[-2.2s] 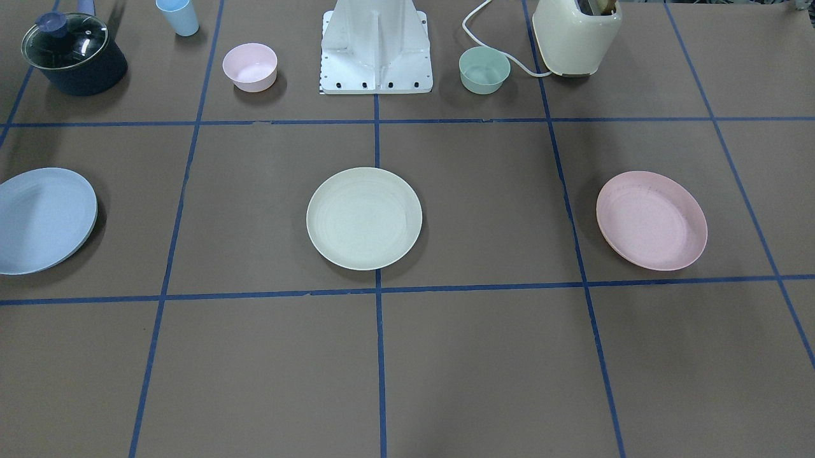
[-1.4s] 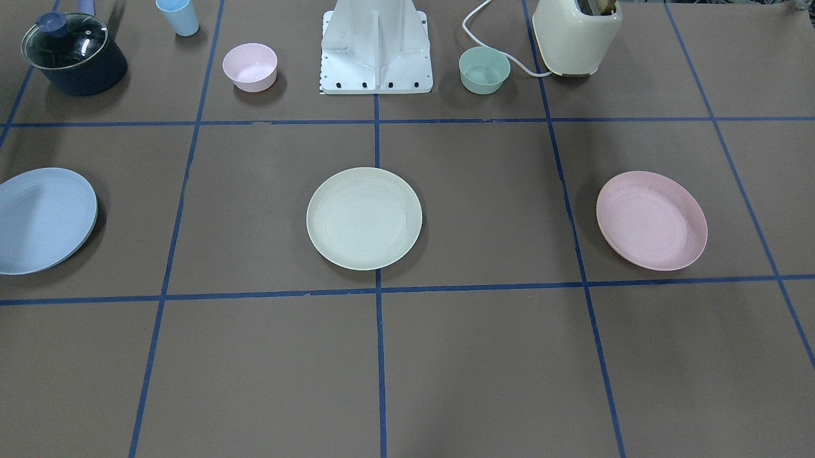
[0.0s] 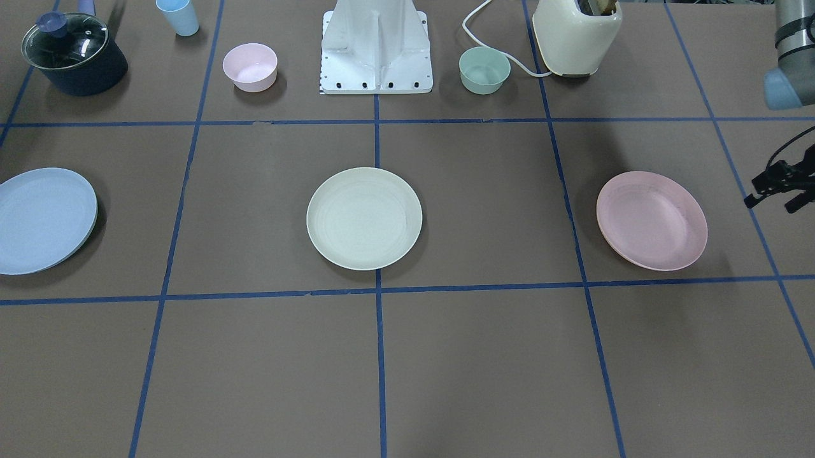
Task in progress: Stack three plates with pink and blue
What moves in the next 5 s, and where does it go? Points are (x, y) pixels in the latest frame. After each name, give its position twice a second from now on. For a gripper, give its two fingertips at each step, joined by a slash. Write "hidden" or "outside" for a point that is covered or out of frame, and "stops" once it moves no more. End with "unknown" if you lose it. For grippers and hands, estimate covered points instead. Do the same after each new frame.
pink plate: (651, 220) (646, 213) (641, 207) (634, 205) (624, 208) (614, 211) (594, 216) (571, 223) (567, 224) (552, 224) (489, 225)
robot's left gripper: (784, 210)/(746, 205) (714, 207)/(684, 205) (685, 207)/(676, 206) (677, 199)/(674, 198) (677, 191)/(675, 191) (665, 197)/(664, 197) (625, 211)/(624, 211) (615, 212)/(613, 212) (614, 213)/(613, 213) (607, 214)/(606, 214) (554, 218)/(552, 218)
robot's right gripper: outside outside outside outside outside outside (30, 243)/outside (36, 232)/outside (24, 226)/outside (7, 230)/outside outside

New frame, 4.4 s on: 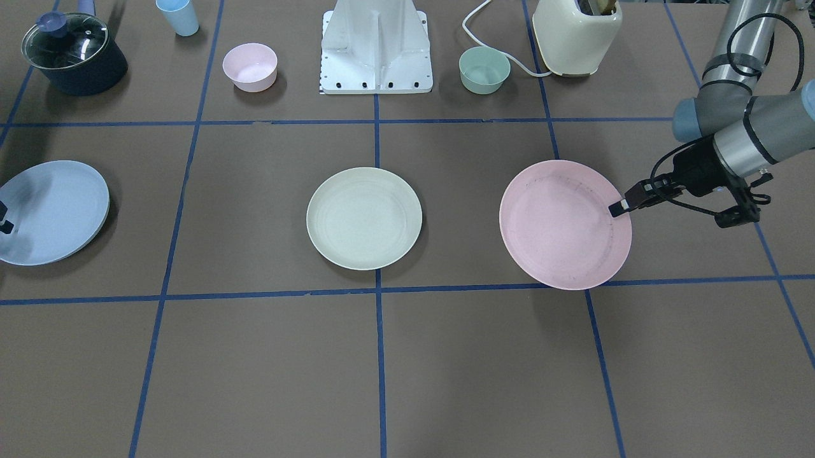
pink plate: (565, 224) (502, 224) (438, 225) (390, 218) (371, 214) (366, 216) stops
light blue plate: (46, 212) (45, 219) (44, 225) (42, 231) (48, 235) (63, 238) (128, 235) (239, 220) (320, 203) (348, 203) (365, 204)
robot's left gripper: (611, 213)/(610, 213) (566, 218)/(565, 219) (493, 213)/(491, 213) (435, 204)/(433, 205) (417, 196)/(415, 196) (428, 190)/(412, 190) (486, 185)/(453, 181) (582, 197)/(542, 189) (646, 210)/(600, 200) (651, 212)/(605, 202) (652, 212)/(606, 203)
robot's right gripper: (11, 229)/outside outside outside outside outside outside (61, 237)/(59, 237) (186, 215)/(184, 215) (273, 195)/(271, 195) (306, 193)/(304, 193) (312, 202)/(299, 203)

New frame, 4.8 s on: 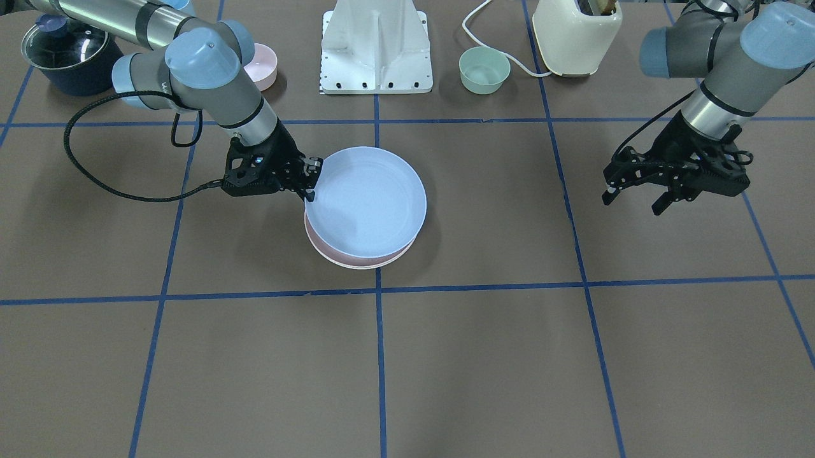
robot's left gripper: (652, 212)/(606, 202) (659, 214)/(612, 204) (731, 219)/(678, 210) outside/(794, 211) outside outside outside outside stops
robot's right gripper: (311, 199)/(307, 199) (301, 203)/(269, 204) (203, 212)/(152, 218) (18, 204)/outside outside outside outside outside outside outside outside

